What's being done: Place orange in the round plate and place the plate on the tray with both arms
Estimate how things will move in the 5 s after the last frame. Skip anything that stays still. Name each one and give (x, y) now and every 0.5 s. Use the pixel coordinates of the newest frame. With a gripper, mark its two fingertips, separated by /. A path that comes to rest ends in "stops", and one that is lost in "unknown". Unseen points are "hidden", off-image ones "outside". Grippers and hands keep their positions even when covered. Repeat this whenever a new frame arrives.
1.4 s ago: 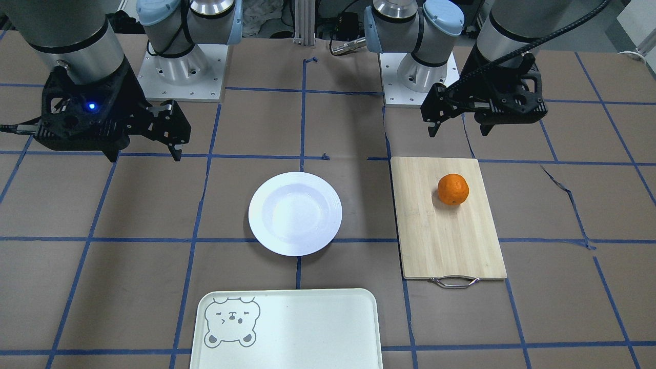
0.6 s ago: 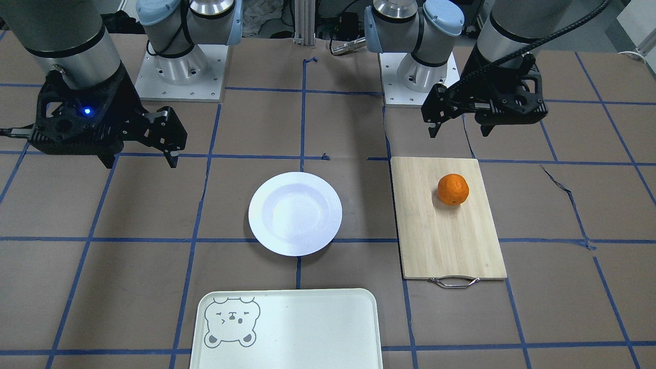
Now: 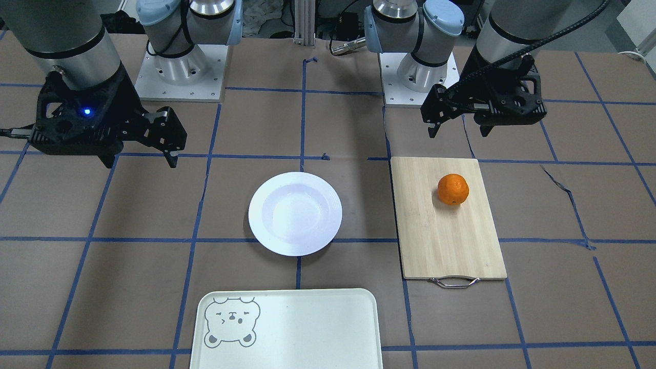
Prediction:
orange: (453, 190) (453, 190) (453, 190) (453, 190) (453, 190) (453, 190) (453, 190) (453, 190) (454, 191) (454, 192) (466, 202)
robot's left gripper: (480, 133)/(433, 134) (481, 133)/(433, 135) (482, 134)/(435, 135) (517, 150)/(470, 152) (516, 161)/(475, 166) (486, 180)/(450, 181) (478, 195)/(444, 191) (471, 198)/(438, 193) (466, 196)/(435, 191) (462, 198)/(438, 194) (477, 210)/(450, 208)

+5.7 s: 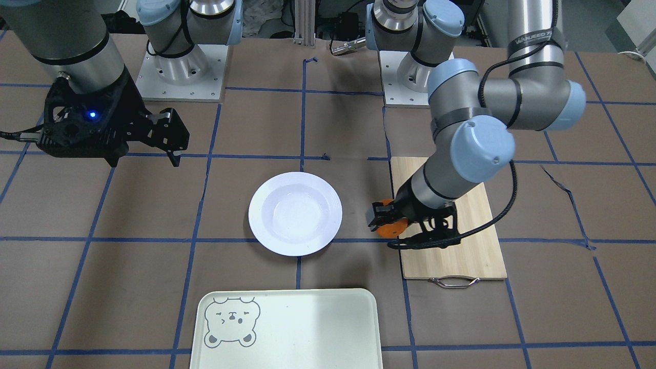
orange: (391, 218) (357, 216) (324, 214) (306, 213) (306, 211) (306, 211) (306, 211) (306, 211) (307, 213) stops
robot's left gripper: (403, 223)/(374, 226) (334, 219)/(306, 222) (318, 206)/(291, 212) (334, 213)/(298, 222) (438, 214)/(396, 221) (515, 171)/(468, 182) (525, 155)/(477, 166) (502, 148)/(456, 154) (501, 139)/(453, 142) stops
robot's right gripper: (175, 162)/(119, 162) (175, 162)/(119, 162) (178, 165)/(123, 165) (186, 174)/(136, 175) (225, 202)/(186, 204) (265, 215)/(234, 217) (282, 212)/(253, 214) (281, 212)/(257, 213) (270, 215)/(264, 215) (269, 219)/(265, 219) (271, 222)/(268, 222)

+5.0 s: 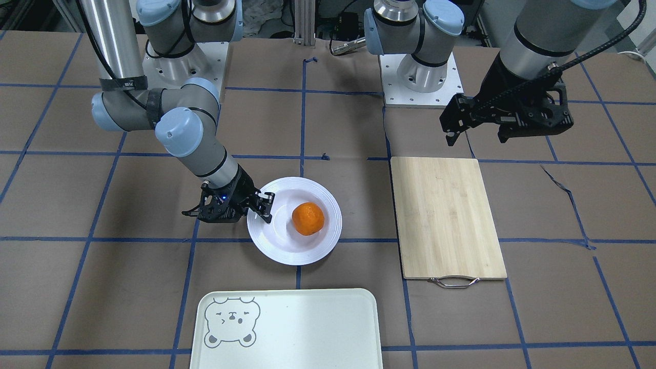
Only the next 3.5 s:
orange: (308, 218) (311, 261) (315, 304) (318, 341) (314, 342) stops
round white plate: (294, 220) (296, 259) (297, 298) (298, 332) (296, 335) stops
robot's right gripper: (271, 222)/(268, 222) (272, 246)/(269, 246) (271, 312)/(268, 312) (265, 330)/(262, 330) (251, 350)/(227, 344) (215, 324)/(166, 320) (193, 202)/(134, 202) (189, 162)/(133, 165)

